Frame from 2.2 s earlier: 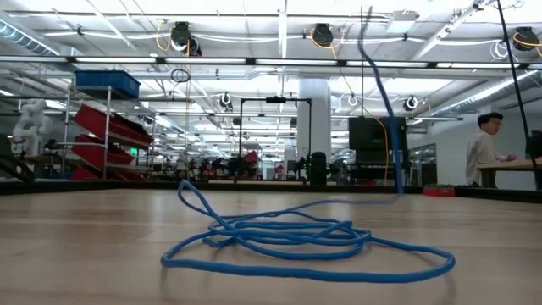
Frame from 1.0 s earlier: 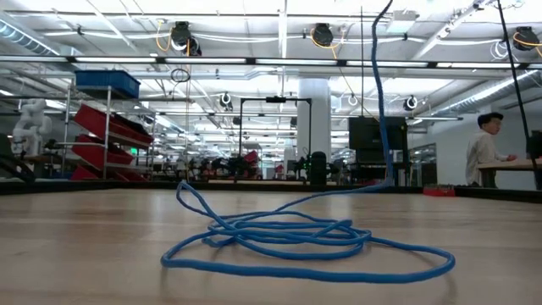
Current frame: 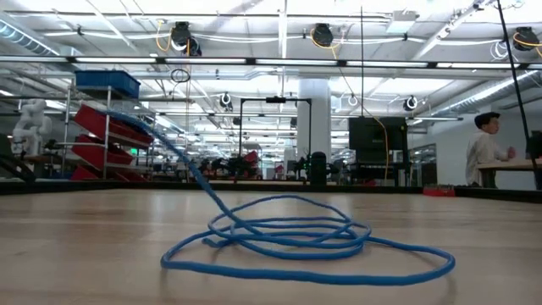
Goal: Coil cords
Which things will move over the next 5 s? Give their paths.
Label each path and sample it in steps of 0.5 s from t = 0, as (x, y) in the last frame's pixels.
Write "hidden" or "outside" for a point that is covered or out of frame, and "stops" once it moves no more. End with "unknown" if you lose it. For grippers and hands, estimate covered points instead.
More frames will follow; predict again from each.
blue cord: (288, 237) (339, 227) (332, 225) (306, 217) (321, 242) (313, 228) (297, 210) (269, 213) (259, 221) (285, 231) (310, 241)

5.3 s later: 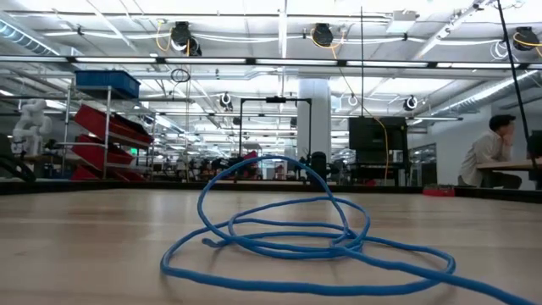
blue cord: (325, 247) (324, 247) (324, 247) (325, 247) (327, 247) (329, 246) (320, 240) (317, 239) (319, 236) (311, 237) (314, 228)

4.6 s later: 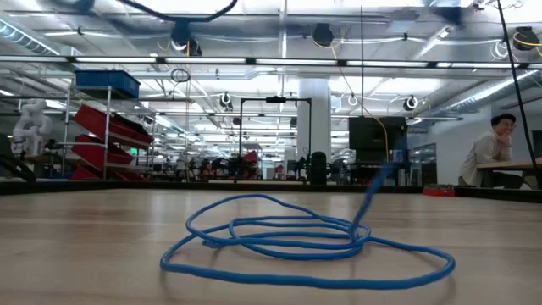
blue cord: (308, 237) (316, 225) (318, 220) (318, 223) (316, 231) (316, 237) (319, 238) (323, 239) stops

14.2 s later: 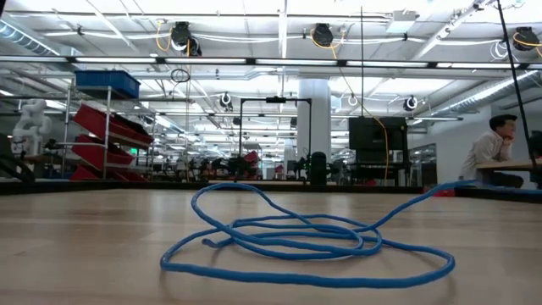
blue cord: (320, 239) (313, 236) (307, 233) (300, 230) (301, 229) (302, 228) (304, 227) (306, 226) (306, 225) (305, 223) (304, 221)

